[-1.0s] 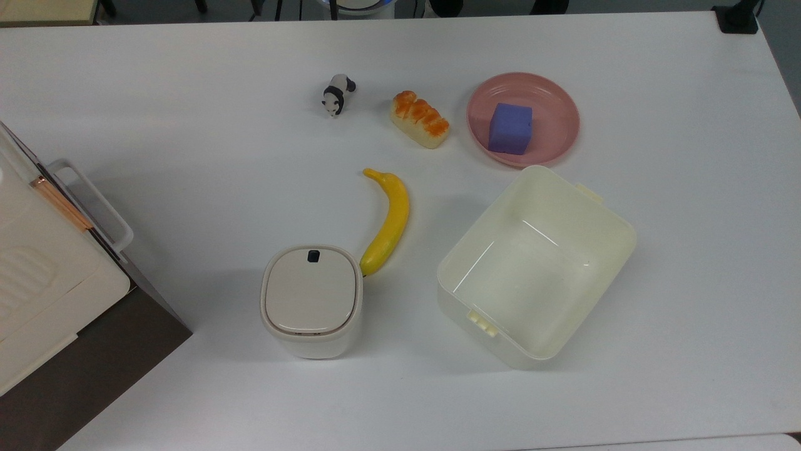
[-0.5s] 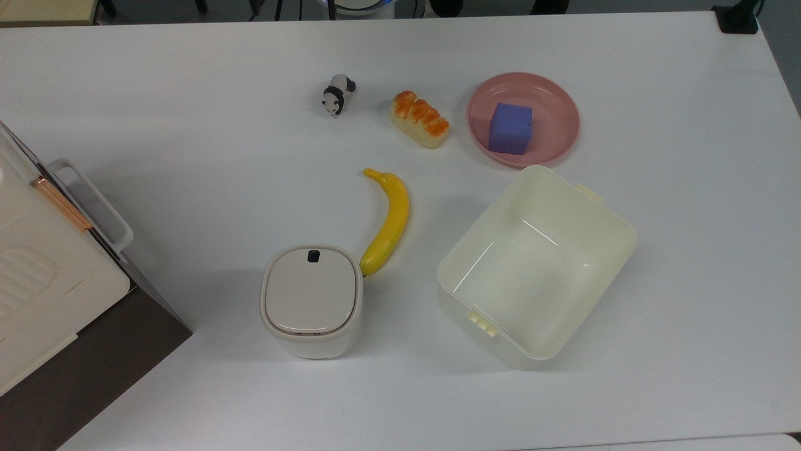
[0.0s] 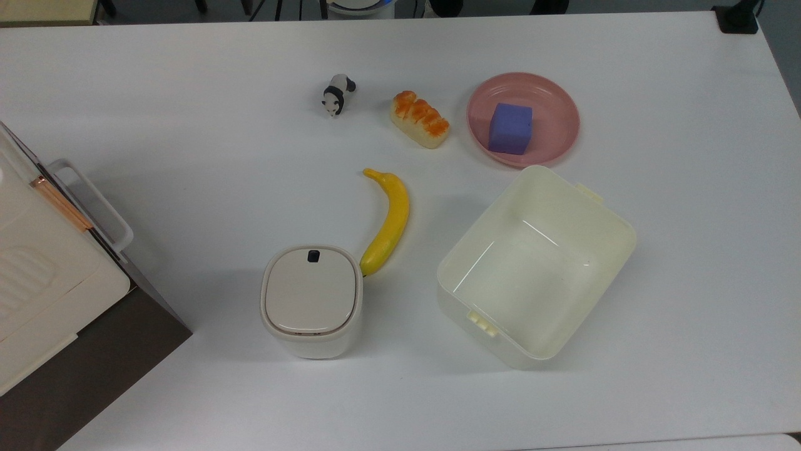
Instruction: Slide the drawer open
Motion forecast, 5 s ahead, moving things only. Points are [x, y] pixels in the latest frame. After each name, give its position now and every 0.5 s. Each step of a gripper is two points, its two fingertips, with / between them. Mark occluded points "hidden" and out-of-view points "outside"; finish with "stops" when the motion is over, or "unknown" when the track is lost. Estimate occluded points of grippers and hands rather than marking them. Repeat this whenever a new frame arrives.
gripper: [252, 10]/[322, 14] [225, 25]/[296, 18] [183, 101]/[251, 86] [150, 150]/[213, 127] [109, 183]/[170, 160] [80, 200]/[135, 181] [87, 203]/[128, 187] [92, 208]/[129, 194] [93, 208]/[128, 194] [93, 207]/[121, 196] [99, 206]/[109, 202]

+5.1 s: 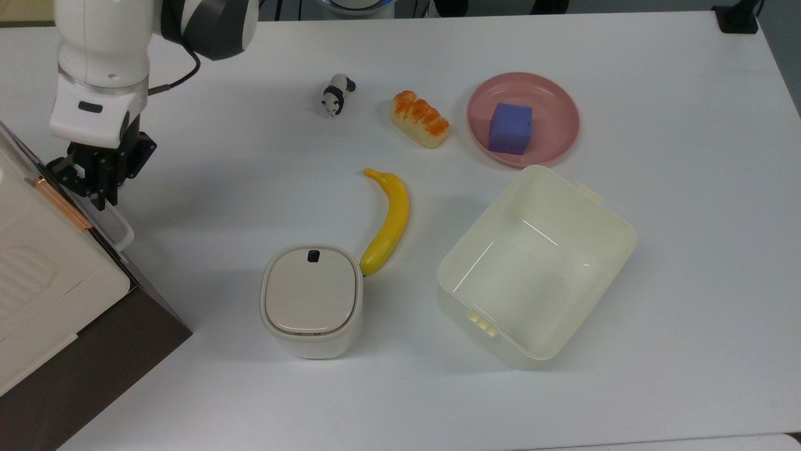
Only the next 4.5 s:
wooden drawer with white handle: [44, 241] [44, 241] [50, 237] [71, 223] [89, 212] [102, 205] stops
gripper: [100, 206]/[109, 203] [100, 206]/[109, 203] [103, 205]/[111, 202] [129, 189]/[137, 186] [147, 178]/[155, 175] [165, 171]/[173, 168] [177, 183]/[220, 162] [240, 165]/[297, 145] [267, 120]/[332, 110] [286, 82]/[355, 81]

